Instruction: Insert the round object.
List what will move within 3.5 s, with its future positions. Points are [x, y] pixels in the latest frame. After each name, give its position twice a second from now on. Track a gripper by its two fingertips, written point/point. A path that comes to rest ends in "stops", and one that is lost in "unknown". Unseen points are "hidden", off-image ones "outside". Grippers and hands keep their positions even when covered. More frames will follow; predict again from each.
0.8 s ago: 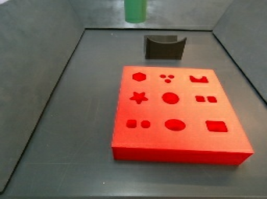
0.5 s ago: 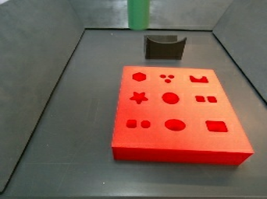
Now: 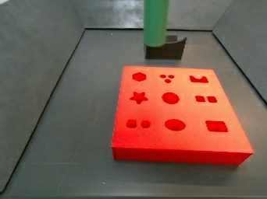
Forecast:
green cylinder: [156, 22] [170, 32] [182, 43] [187, 54] [179, 67] [172, 77] stops
robot gripper: outside [157, 24]/[186, 23] [171, 37]/[198, 36] [176, 50]/[201, 49] [169, 63]/[192, 62] [163, 73]/[185, 73] stops

